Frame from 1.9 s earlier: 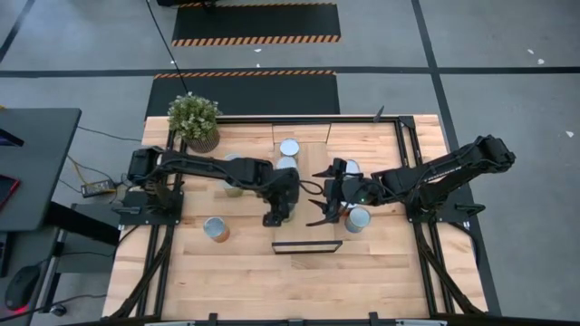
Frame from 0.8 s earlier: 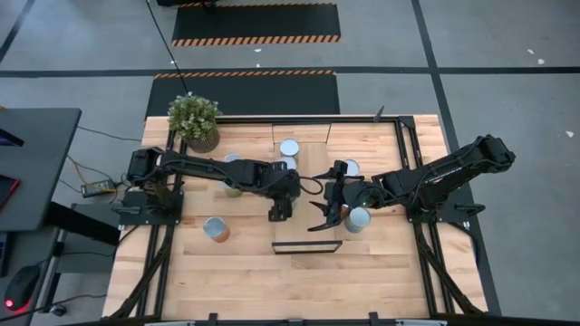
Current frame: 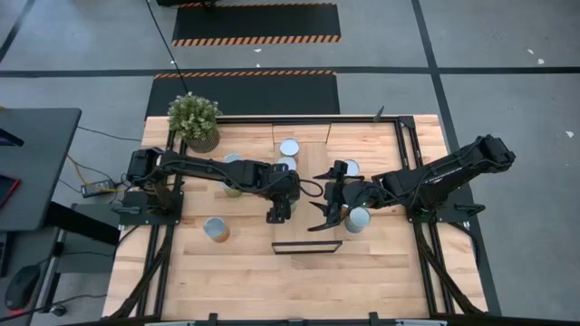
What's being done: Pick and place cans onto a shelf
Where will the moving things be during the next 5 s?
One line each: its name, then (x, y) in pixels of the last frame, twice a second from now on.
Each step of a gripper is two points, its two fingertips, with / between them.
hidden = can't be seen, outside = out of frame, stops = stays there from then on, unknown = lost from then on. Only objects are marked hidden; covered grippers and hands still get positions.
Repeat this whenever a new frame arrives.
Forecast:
robot's left gripper: (290, 187)/(289, 209) (287, 184)/(286, 208) (288, 179)/(286, 204) (287, 172)/(286, 196) (281, 176)/(279, 201) (269, 179)/(270, 205) (253, 170)/(258, 196) (239, 164)/(245, 189) stops
robot's right gripper: (310, 202)/(313, 179) (310, 202)/(313, 178) (310, 202)/(313, 178) (310, 202)/(313, 179) (324, 191)/(329, 169) (332, 177)/(339, 157) (336, 171)/(347, 153) (341, 178)/(353, 163) (337, 177)/(346, 162) (310, 195)/(315, 177) (306, 202)/(310, 181)

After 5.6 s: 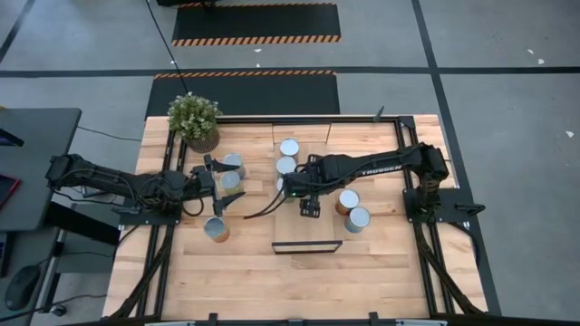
red and yellow can: (346, 202) (346, 202) (346, 202) (346, 202) (346, 202) (346, 202) (346, 201) (346, 197) (339, 179) (335, 162) (324, 159)
robot's left gripper: (240, 167)/(245, 192) (240, 167)/(245, 192) (240, 167)/(245, 192) (240, 167)/(245, 192) (240, 168)/(245, 192) (240, 168)/(245, 193) (240, 168)/(245, 193) (240, 168)/(245, 193) (238, 160)/(244, 186) (224, 135)/(239, 159) (212, 119)/(232, 140)
robot's right gripper: (306, 200)/(309, 178) (317, 198)/(320, 175) (331, 195)/(337, 174) (318, 197)/(325, 177) (325, 197)/(331, 177) (331, 200)/(341, 181) (340, 207)/(352, 188) (347, 206)/(356, 190) (341, 186)/(348, 168) (337, 171)/(344, 153) (330, 168)/(333, 149)

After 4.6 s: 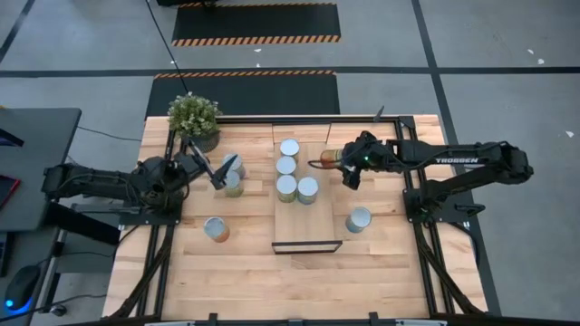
red and yellow can: (334, 159) (323, 159) (318, 159) (313, 162) (312, 164) (311, 165) (312, 164) (313, 166) stops
robot's left gripper: (221, 131)/(237, 155) (208, 113)/(229, 134) (209, 110)/(229, 131) (208, 109)/(229, 127) (225, 127)/(240, 149) (234, 139)/(244, 164) (232, 138)/(244, 161) stops
robot's right gripper: (337, 168)/(345, 150) (329, 166)/(332, 147) (323, 168)/(326, 150) (315, 169)/(321, 152) (313, 170)/(320, 153) (313, 171)/(320, 156) (316, 169)/(317, 150) (320, 178)/(315, 159) (320, 180)/(314, 159) (320, 176)/(316, 153) (330, 165)/(331, 143)

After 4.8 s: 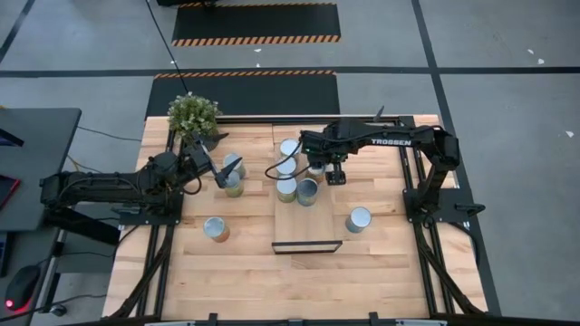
grey-green can: (358, 220) (358, 220) (358, 220) (358, 220) (358, 220) (358, 218) (353, 200) (337, 168) (318, 150) stops
robot's right gripper: (332, 174)/(330, 151) (321, 164)/(322, 142) (335, 177)/(343, 156) (342, 213)/(359, 200) (348, 227)/(368, 216) (357, 228)/(373, 217) (354, 209)/(366, 196) (341, 171)/(349, 155) (324, 157)/(326, 140) (321, 162)/(319, 145) (321, 164)/(319, 146)

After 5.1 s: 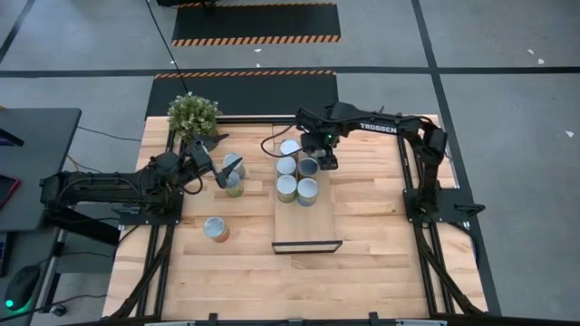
robot's left gripper: (229, 135)/(242, 157) (229, 135)/(242, 157) (229, 135)/(242, 157) (229, 135)/(242, 157) (238, 138)/(250, 158) (262, 149)/(269, 171) (272, 148)/(279, 169) (262, 153)/(272, 174) (246, 175)/(255, 192) (239, 214)/(240, 230) (214, 225)/(220, 242)
robot's right gripper: (322, 163)/(320, 144) (329, 161)/(328, 142) (328, 169)/(328, 151) (320, 168)/(318, 150) (331, 165)/(331, 146) (331, 166)/(335, 147) (332, 176)/(338, 158) (331, 180)/(337, 161) (319, 179)/(324, 158) (317, 188)/(321, 167) (328, 182)/(333, 160)

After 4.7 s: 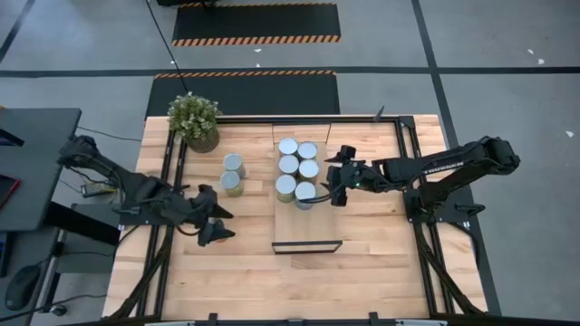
orange can: (217, 229) (217, 229) (217, 229) (217, 230) (218, 232) (219, 235) (227, 232) (240, 225) (251, 220) hidden hidden
robot's left gripper: (233, 217)/(235, 234) (205, 236)/(213, 252) (194, 243)/(206, 258) (192, 247)/(205, 263) (193, 242)/(206, 261) (207, 225)/(219, 244) (217, 224)/(227, 244) (225, 226)/(233, 241) (258, 207)/(263, 225) (282, 208)/(285, 227) (286, 209)/(288, 228)
robot's right gripper: (321, 183)/(324, 162) (328, 198)/(330, 176) (319, 209)/(318, 187) (308, 203)/(306, 184) (311, 208)/(311, 187) (317, 214)/(316, 193) (317, 214)/(316, 192) (322, 212)/(322, 191) (332, 207)/(334, 184) (334, 210)/(334, 187) (334, 211)/(334, 188)

